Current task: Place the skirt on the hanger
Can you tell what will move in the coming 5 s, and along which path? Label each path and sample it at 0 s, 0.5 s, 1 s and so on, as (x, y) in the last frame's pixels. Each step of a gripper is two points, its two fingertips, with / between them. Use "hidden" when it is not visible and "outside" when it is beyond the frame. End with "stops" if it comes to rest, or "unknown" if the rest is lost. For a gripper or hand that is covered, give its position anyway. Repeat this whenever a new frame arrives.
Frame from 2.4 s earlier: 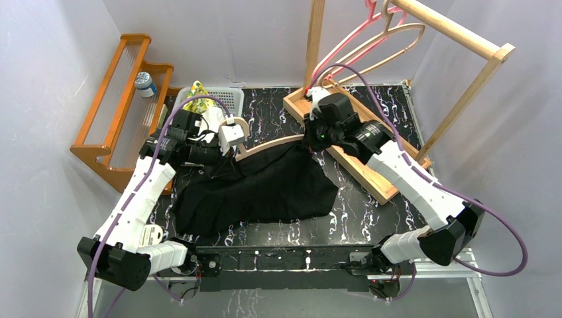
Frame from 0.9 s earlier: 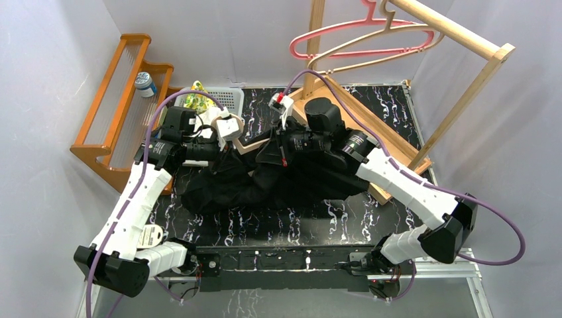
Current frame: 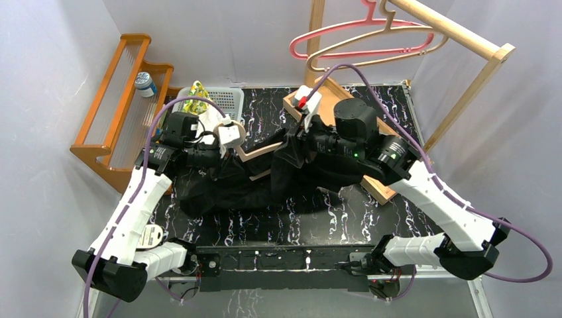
black skirt: (270, 178) (270, 182) (267, 185) (267, 185) (275, 184) (287, 182) (291, 183) (295, 185) (303, 188) (300, 185) (296, 183)
beige hanger: (249, 160) (249, 165) (248, 170) (247, 169) (255, 166) (272, 161) (282, 158) (287, 160) (288, 162) (285, 160) (281, 158)
robot's left gripper: (245, 168)/(246, 171) (243, 173)/(244, 176) (240, 176)/(240, 179) (237, 173)/(240, 186) (235, 163)/(240, 179) (243, 152)/(245, 160) (250, 154)/(250, 157) (251, 146)/(252, 158) (252, 153)/(252, 155) (241, 140)/(245, 155) (231, 129)/(243, 153)
robot's right gripper: (273, 152)/(282, 138) (256, 166)/(258, 153) (251, 169)/(251, 166) (251, 165)/(251, 165) (265, 160)/(265, 160) (284, 158)/(284, 158) (296, 156)/(296, 156) (300, 163)/(300, 163) (299, 164)/(299, 164) (298, 163)/(298, 163) (291, 157)/(291, 157)

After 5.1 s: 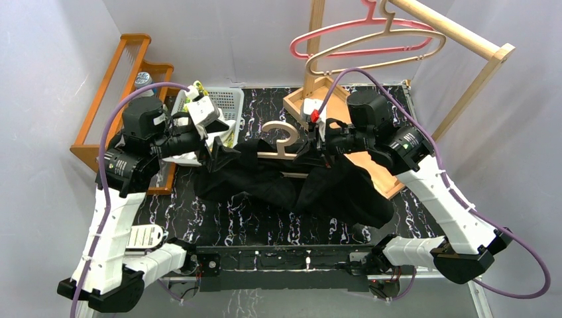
black skirt: (296, 183) (290, 181) (285, 185) (276, 186) (267, 182) (264, 166) (270, 169) (277, 175) (276, 176) (279, 176) (282, 175)
beige hanger: (281, 158) (277, 157) (275, 161) (273, 160) (271, 155) (268, 146) stops
robot's left gripper: (229, 127)/(242, 152) (236, 132)/(247, 154) (247, 156)/(249, 169) (250, 165)/(250, 168) (244, 154)/(244, 157) (241, 150)/(242, 153) (247, 155)/(247, 158) (246, 158)/(246, 161) stops
robot's right gripper: (293, 158)/(293, 158) (288, 156)/(288, 156) (287, 159)/(287, 159) (285, 160)/(285, 159) (297, 157)/(303, 136) (323, 153)/(336, 132) (312, 149)/(315, 143) (315, 143)/(323, 131) (317, 136)/(317, 136) (315, 131)/(315, 131) (316, 118)/(316, 118)

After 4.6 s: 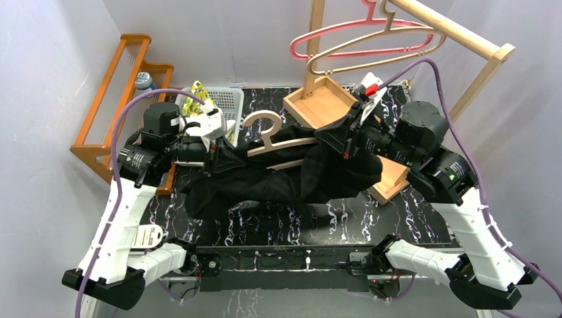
black skirt: (283, 175) (282, 175) (268, 180) (259, 190) (261, 187) (261, 188) (261, 193) (261, 193) (261, 193) (261, 193) (265, 190)
beige hanger: (270, 150) (270, 149) (267, 148) (260, 154) (259, 151) (259, 152) (259, 158) stops
robot's left gripper: (247, 159)/(247, 162) (248, 159)/(248, 162) (242, 158)/(243, 160) (238, 164)/(239, 166) (238, 162)/(240, 164) (238, 164)/(240, 166) (238, 165)/(240, 167) (238, 170)/(239, 172) stops
robot's right gripper: (314, 131)/(314, 131) (315, 117)/(315, 117) (340, 121)/(348, 121) (296, 144)/(306, 142) (278, 161)/(291, 158) (295, 149)/(296, 149) (291, 140)/(291, 140) (298, 132)/(305, 131) (287, 152)/(301, 148) (280, 154)/(297, 147) (290, 150)/(297, 147)

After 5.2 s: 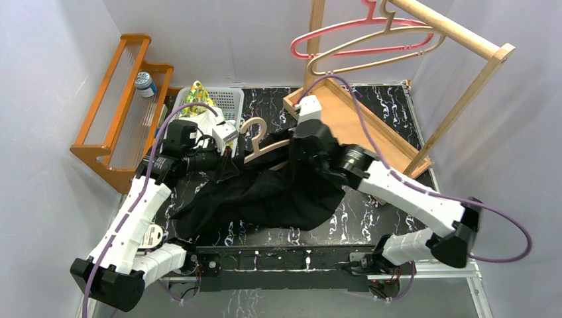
black skirt: (267, 189) (268, 182) (268, 183) (268, 184) (268, 183) (269, 183) (271, 182) (274, 176) (272, 180) (280, 188) (276, 198)
beige hanger: (259, 156) (261, 156) (261, 155) (261, 154) (261, 154) (261, 154) (262, 154) (262, 152) (264, 154) (267, 166) (269, 174)
robot's left gripper: (239, 170)/(240, 172) (240, 170)/(241, 172) (240, 169)/(241, 170) (240, 168)/(241, 170) (240, 169)/(242, 170) (241, 169)/(242, 171) (242, 168)/(243, 170) (242, 168)/(243, 170) (245, 168)/(246, 170) (245, 178)/(246, 180) (245, 180)/(246, 182)
robot's right gripper: (297, 139)/(297, 139) (308, 134)/(308, 134) (317, 143)/(326, 144) (291, 146)/(302, 143) (301, 139)/(315, 134) (303, 123)/(316, 120) (308, 121)/(308, 121) (289, 131)/(289, 131) (286, 130)/(303, 118) (289, 162)/(297, 144) (291, 180)/(293, 171)

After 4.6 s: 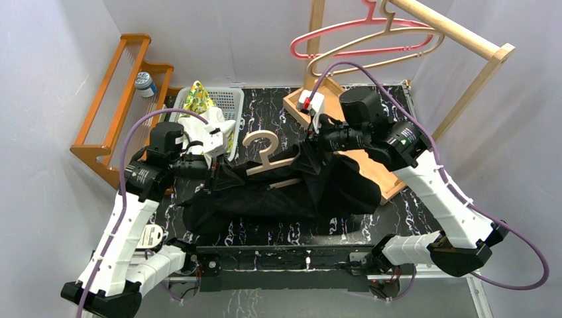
black skirt: (283, 190) (273, 201) (284, 202) (301, 200) (319, 192) (334, 180) (348, 166) (362, 149) (383, 118) (403, 91) (407, 96)
beige hanger: (268, 170) (269, 176) (279, 175) (290, 171) (319, 160) (344, 149) (365, 138) (383, 119) (403, 84) (421, 57) (427, 60)
robot's left gripper: (245, 178)/(245, 181) (245, 180)/(246, 182) (246, 174)/(247, 182) (233, 141)/(247, 167) (222, 140)/(245, 151) (221, 144)/(246, 147) (221, 148)/(245, 146) (222, 148)/(246, 146) (223, 148)/(247, 148) stops
robot's right gripper: (289, 164)/(297, 146) (290, 181)/(292, 172) (288, 183)/(288, 183) (309, 177)/(309, 177) (332, 168)/(332, 168) (345, 166)/(345, 166) (371, 141)/(371, 141) (380, 127)/(380, 127) (400, 93)/(400, 93) (412, 73)/(412, 73) (423, 64)/(423, 64)

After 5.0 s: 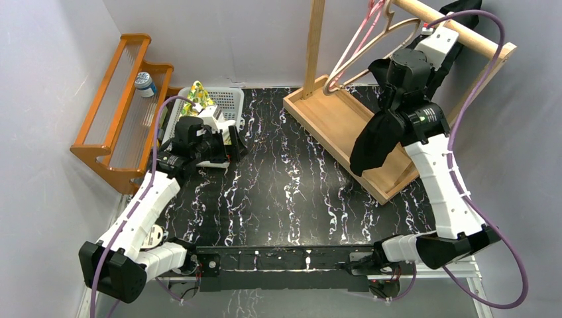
black skirt: (407, 97) (410, 102) (405, 119) (401, 129) (404, 125) (401, 129) (403, 129) (404, 123) stops
beige hanger: (428, 60) (433, 65) (432, 74) (430, 82) (431, 83) (429, 85) stops
white cloth: (204, 134) (204, 134) (204, 134) (204, 134) (204, 134) (204, 134) (204, 134) (204, 134) (208, 130) (235, 157) (261, 184)
robot's left gripper: (226, 151)/(249, 151) (228, 152)/(251, 152) (228, 152)/(251, 152) (230, 150)/(253, 150) (230, 145)/(253, 145) (203, 143)/(227, 136) (176, 145)/(200, 136) (191, 142)/(197, 140) (196, 99)/(197, 99) (222, 83)/(223, 83) (242, 161)/(243, 161)
robot's right gripper: (423, 71)/(423, 71) (431, 74)/(431, 74) (424, 77)/(436, 85) (415, 81)/(438, 89) (406, 75)/(432, 74) (344, 100)/(357, 91) (322, 125)/(328, 118) (277, 161)/(282, 154) (266, 155)/(274, 146) (272, 136)/(286, 128) (277, 155)/(289, 149)

